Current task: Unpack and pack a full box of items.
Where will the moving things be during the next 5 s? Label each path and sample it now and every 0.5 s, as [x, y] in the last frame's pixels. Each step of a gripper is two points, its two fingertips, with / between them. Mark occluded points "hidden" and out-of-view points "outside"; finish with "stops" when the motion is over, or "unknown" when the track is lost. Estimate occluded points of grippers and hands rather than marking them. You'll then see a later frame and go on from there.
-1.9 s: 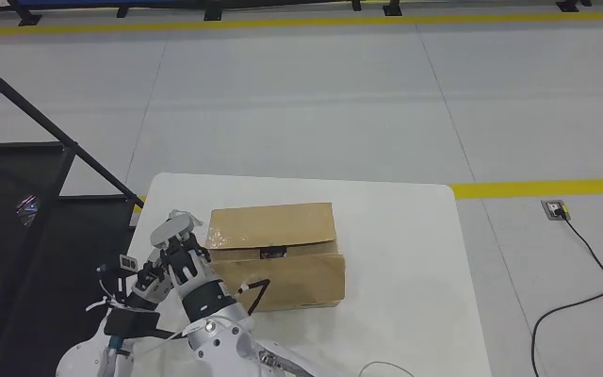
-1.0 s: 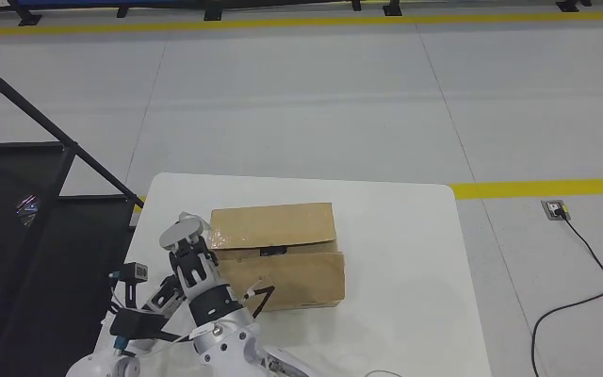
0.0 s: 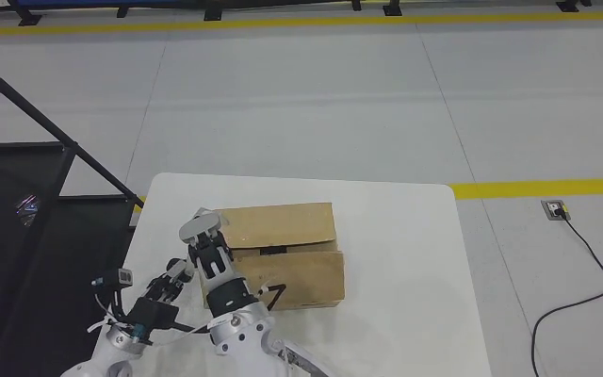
clear tape strip: [200, 232] [202, 225] [226, 225] [237, 226] [248, 227] [261, 230] [264, 236] [266, 238] stops
robot's left gripper: [187, 259]/[186, 259] [172, 257]/[171, 257] [175, 250]/[175, 250] [176, 251]/[176, 251] [183, 250]/[182, 249] [193, 249]/[192, 249] [195, 252]/[192, 249] [194, 254]/[190, 250] [180, 254]/[176, 250] [167, 239]/[154, 231] [200, 230]/[195, 220]
robot's right gripper: [197, 216]/[197, 216] [199, 212]/[199, 212] [244, 204]/[244, 204] [273, 210]/[272, 210] [281, 213]/[281, 212] [293, 215]/[293, 215] [299, 220]/[299, 220] [303, 224]/[303, 224] stops

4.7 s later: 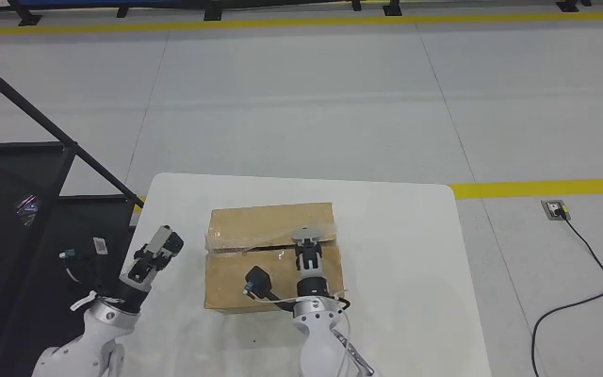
robot's left gripper: [173, 234]/[166, 228] [207, 228]/[195, 214] [220, 231]/[214, 211] [231, 234]/[230, 215] [228, 244]/[227, 227] [225, 245]/[222, 226] [227, 246]/[224, 227] [229, 247]/[225, 228] [227, 239]/[216, 223] [209, 235]/[192, 222] [190, 236]/[166, 228]
robot's right gripper: [304, 228]/[304, 227] [303, 227]/[303, 227] [303, 227]/[303, 227] [302, 228]/[302, 227] [301, 227]/[301, 227] [301, 234]/[301, 223] [310, 235]/[309, 223] [318, 239]/[319, 224] [316, 238]/[316, 223] [315, 237]/[315, 222] [310, 233]/[310, 218]

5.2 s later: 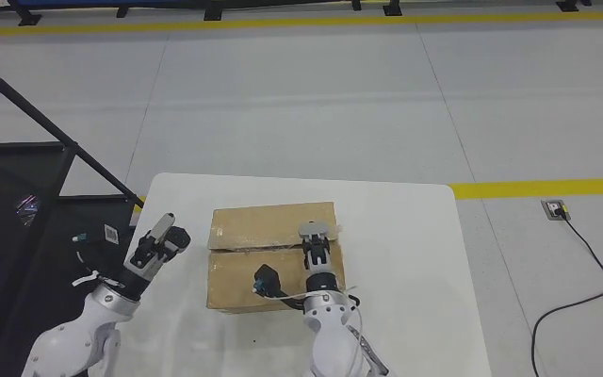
brown cardboard box: [275, 256] [275, 256] [279, 256] [282, 256] [283, 256] [283, 256] [283, 256] [282, 258] [280, 266] [279, 272] [279, 274]
clear tape strip: [274, 239] [274, 239] [275, 239] [277, 239] [278, 240] [279, 241] [278, 238] [281, 232] [282, 230] [282, 228] [281, 225]
robot's left gripper: [182, 231]/[169, 215] [199, 242]/[212, 226] [211, 235]/[221, 227] [205, 237]/[212, 228] [228, 245]/[240, 238] [229, 246]/[240, 241] [230, 242]/[230, 242] [226, 240]/[226, 240] [220, 240]/[220, 240] [215, 238]/[215, 238] [218, 250]/[221, 247]
robot's right gripper: [311, 234]/[311, 220] [310, 236]/[310, 222] [311, 237]/[311, 224] [310, 235]/[310, 223] [310, 234]/[310, 223] [310, 232]/[310, 222] [310, 232]/[309, 221] [315, 231]/[315, 222] [322, 229]/[323, 222] [324, 226]/[325, 221] [321, 218]/[321, 218]

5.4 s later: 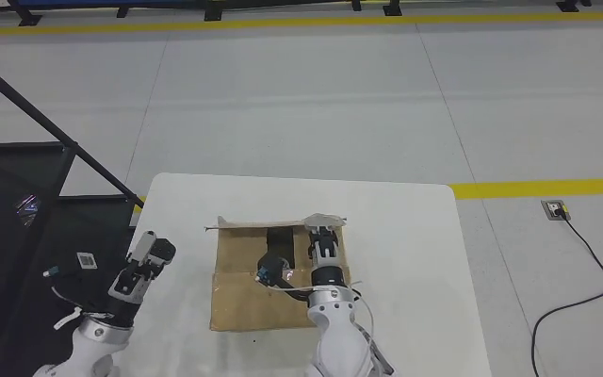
clear tape strip: [281, 222] [281, 237] [281, 251] [281, 264] stops
robot's left gripper: [166, 242]/[150, 234] [185, 224]/[159, 204] [210, 248]/[205, 236] [215, 255]/[217, 244] [215, 254]/[217, 243] [212, 253]/[212, 243] [207, 246]/[197, 240] [241, 247]/[249, 240] [237, 258]/[253, 256] [221, 263]/[230, 258] [230, 256]/[237, 251]
robot's right gripper: [317, 215]/[317, 215] [311, 225]/[311, 224] [310, 232]/[310, 231] [319, 257]/[320, 233] [326, 275]/[328, 235] [336, 278]/[345, 239] [339, 277]/[359, 238] [316, 285]/[342, 239] [314, 285]/[339, 240] [302, 283]/[325, 235] [320, 274]/[356, 227]

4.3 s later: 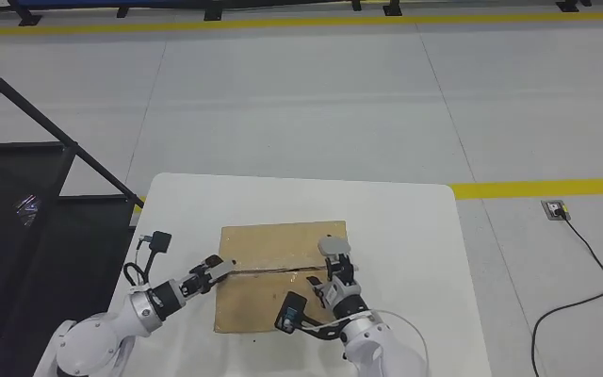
robot's left gripper: [223, 263]/[234, 262] [227, 259]/[234, 254] [232, 258]/[239, 252] [234, 261]/[239, 256] [227, 258]/[227, 252] [228, 259]/[228, 253] [229, 260]/[228, 255] [227, 261]/[224, 255] [231, 262]/[229, 257] [234, 262]/[234, 257] [239, 264]/[240, 258]
robot's right gripper: [309, 281]/[330, 234] [306, 279]/[346, 231] [321, 270]/[359, 222] [259, 280]/[308, 222] [266, 267]/[312, 230] [251, 271]/[286, 248] [253, 257]/[267, 255] [265, 259]/[266, 259] [281, 261]/[282, 261] [310, 255]/[310, 255] [334, 255]/[334, 256]

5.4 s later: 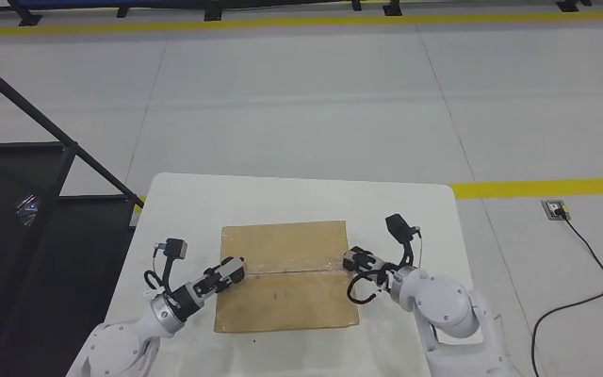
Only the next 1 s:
robot's left gripper: [239, 264]/[241, 259] [236, 265]/[236, 259] [214, 256]/[201, 249]
robot's right gripper: [345, 254]/[345, 254] [355, 260]/[355, 260] [364, 251]/[364, 251]

